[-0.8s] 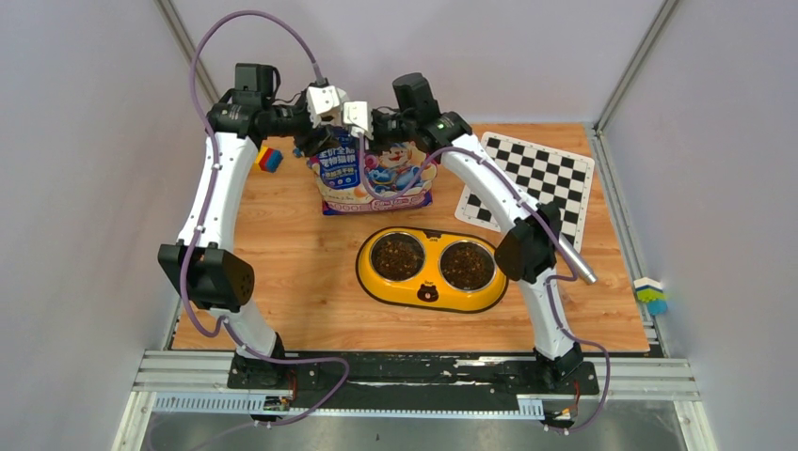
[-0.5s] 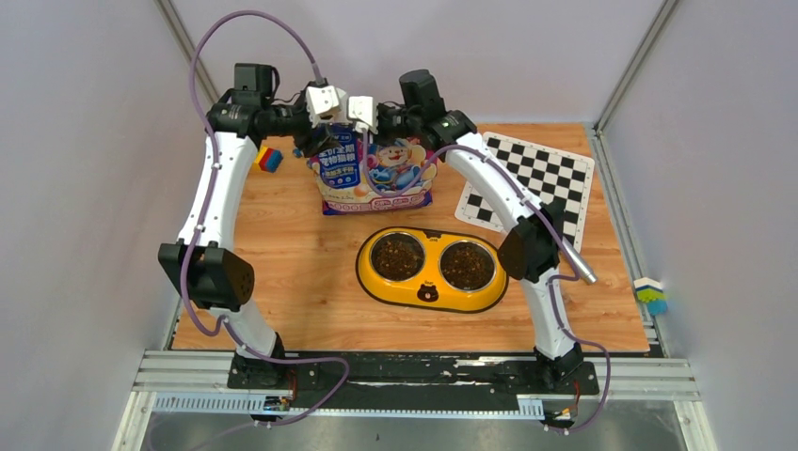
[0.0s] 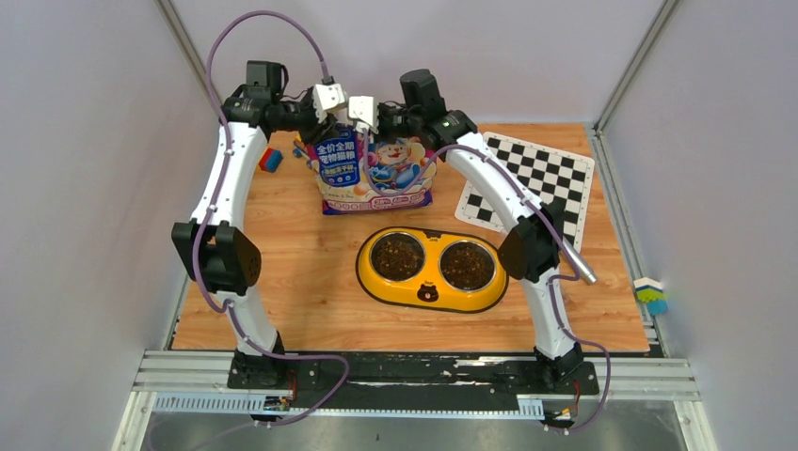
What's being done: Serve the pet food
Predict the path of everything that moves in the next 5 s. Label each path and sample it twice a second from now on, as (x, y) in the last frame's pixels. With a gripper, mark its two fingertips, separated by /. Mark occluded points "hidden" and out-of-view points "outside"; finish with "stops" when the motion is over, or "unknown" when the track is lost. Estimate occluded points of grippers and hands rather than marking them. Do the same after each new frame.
robot's left gripper: (338, 123)/(342, 135) (342, 126)/(342, 126) (343, 105)/(351, 129) (363, 114)/(368, 136) (365, 119)/(367, 130) (364, 114)/(367, 135) (362, 119)/(365, 135) (362, 124)/(364, 135) (361, 119)/(366, 137) (357, 113)/(364, 139) (364, 107)/(370, 134)
robot's right gripper: (358, 129)/(359, 128) (360, 125)/(360, 123) (360, 127)/(362, 111) (367, 129)/(368, 116) (372, 128)/(372, 125) (372, 129)/(373, 124) (390, 122)/(394, 101) (392, 127)/(395, 100) (395, 132)/(398, 102) (400, 126)/(402, 109) (404, 123)/(404, 119)

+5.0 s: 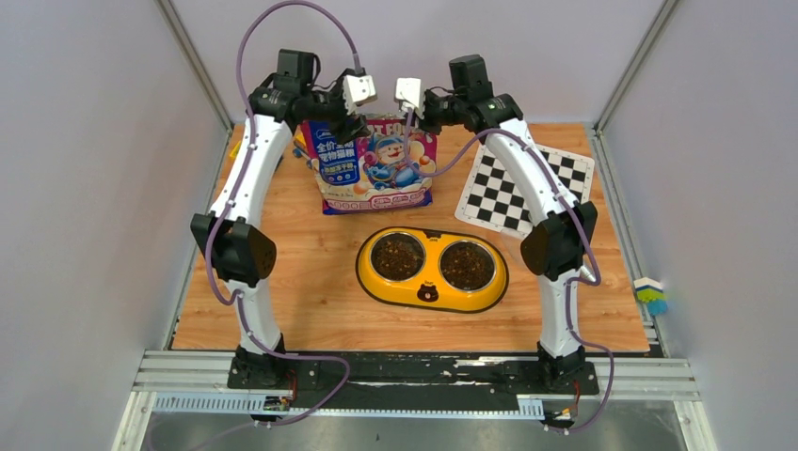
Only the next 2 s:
robot's left gripper: (365, 106)/(371, 134) (370, 106)/(376, 135) (295, 82)/(319, 106) (240, 117)/(276, 133) (245, 196)/(281, 208)
robot's right gripper: (404, 122)/(404, 120) (402, 130)/(405, 107) (418, 116)/(437, 76) (472, 126)/(513, 101) (527, 187)/(577, 170)

